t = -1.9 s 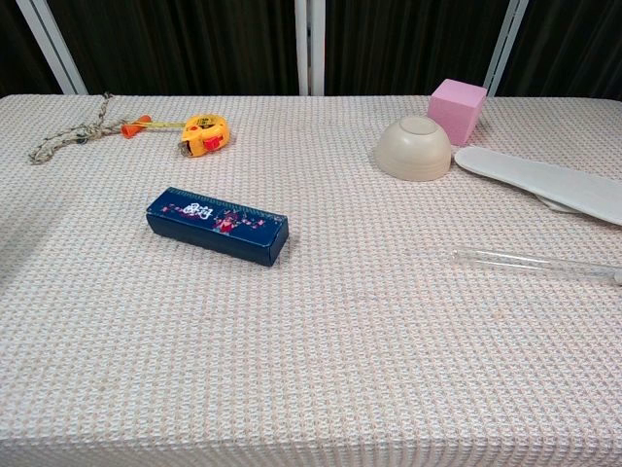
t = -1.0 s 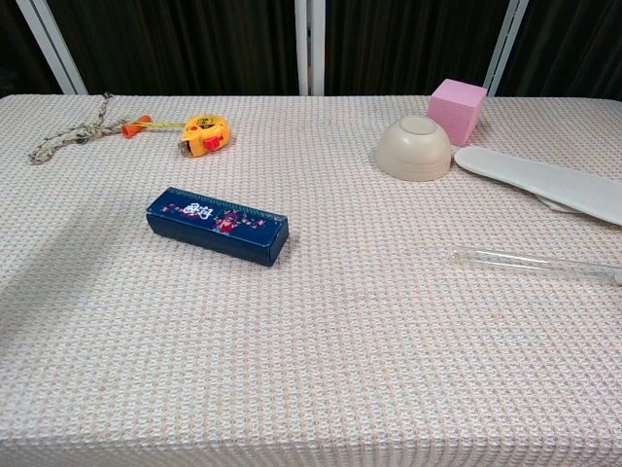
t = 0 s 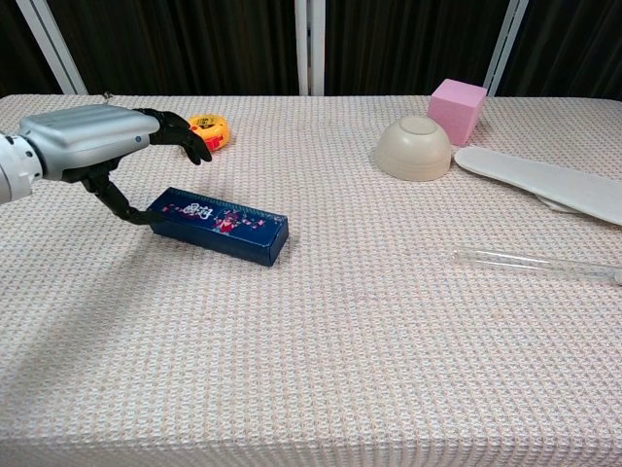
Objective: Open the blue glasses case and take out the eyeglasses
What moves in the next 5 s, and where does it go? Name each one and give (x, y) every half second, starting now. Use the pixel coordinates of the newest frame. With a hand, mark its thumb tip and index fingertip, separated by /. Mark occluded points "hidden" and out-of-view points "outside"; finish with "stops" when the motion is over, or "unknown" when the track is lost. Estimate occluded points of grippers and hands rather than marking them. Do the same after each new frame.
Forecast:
blue glasses case: (218, 226) (218, 226) (222, 222) (224, 225) (228, 230) (236, 220) (237, 225) (238, 228) (238, 228) (235, 228) (198, 223)
five-fingered robot hand: (162, 218)/(210, 160) (173, 225)/(218, 170) (181, 214)/(209, 186) (182, 214)/(195, 197) (187, 205)/(201, 195) (196, 176)/(193, 172) (201, 162)/(221, 137) (219, 217)/(278, 172) (257, 262)/(335, 211) (271, 255)/(342, 210) (245, 229)/(303, 185)

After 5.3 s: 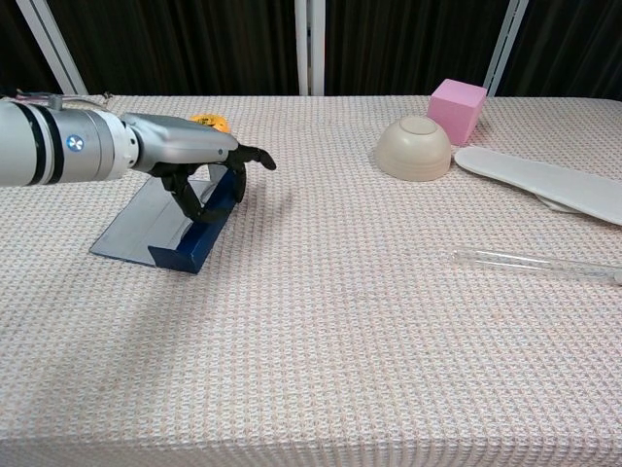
blue glasses case: (171, 219) (169, 217) (154, 225) (129, 246) (117, 270) (112, 287) (112, 287) (112, 287) (112, 286) (107, 280) (116, 264)
wire-rimmed eyeglasses: (200, 218) (199, 217) (185, 216) (156, 222) (129, 240) (113, 252) (113, 252) (113, 252) (113, 251) (110, 247) (120, 231)
five-fingered robot hand: (225, 212)/(274, 168) (227, 208)/(268, 153) (204, 201)/(244, 154) (156, 201)/(192, 159) (120, 212)/(159, 172) (102, 219)/(146, 172) (102, 219)/(147, 154) (126, 240)/(147, 207) (133, 236)/(142, 217) (127, 230)/(136, 214) (134, 216)/(145, 200)

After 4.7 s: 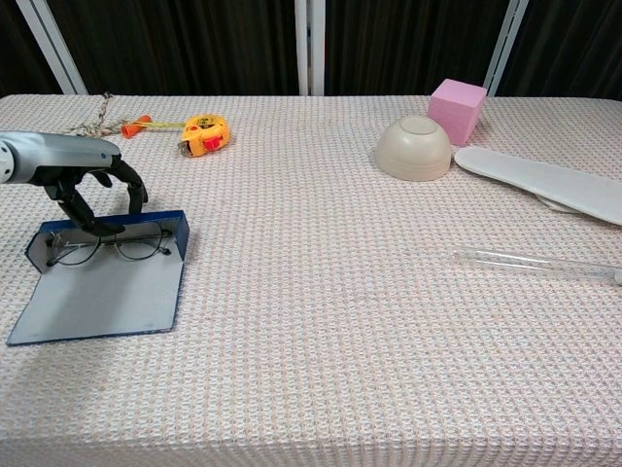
blue glasses case: (104, 276) (123, 255) (146, 232) (159, 219) (161, 223) (164, 223) (164, 223) (161, 219) (161, 219) (160, 224) (158, 227)
wire-rimmed eyeglasses: (109, 244) (127, 223) (146, 211) (148, 228) (132, 245) (129, 245) (129, 244) (126, 240) (123, 242) (122, 248) (140, 234)
five-fingered robot hand: (123, 229)/(135, 212) (140, 208)/(152, 192) (160, 187)/(171, 171) (174, 177)/(183, 160) (173, 188)/(195, 139) (156, 203)/(191, 127) (128, 235)/(164, 172) (123, 250)/(150, 213) (126, 249)/(134, 235) (124, 255)/(123, 248) (138, 244)/(135, 237)

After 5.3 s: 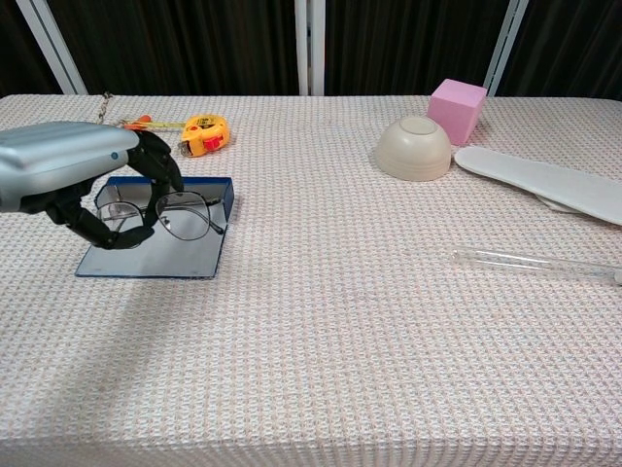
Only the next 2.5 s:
wire-rimmed eyeglasses: (157, 219) (232, 285) (264, 330) (269, 333) stops
five-fingered robot hand: (153, 231)/(149, 224) (224, 293)/(222, 286) (250, 329)/(282, 297) (210, 266)/(269, 174) outside outside

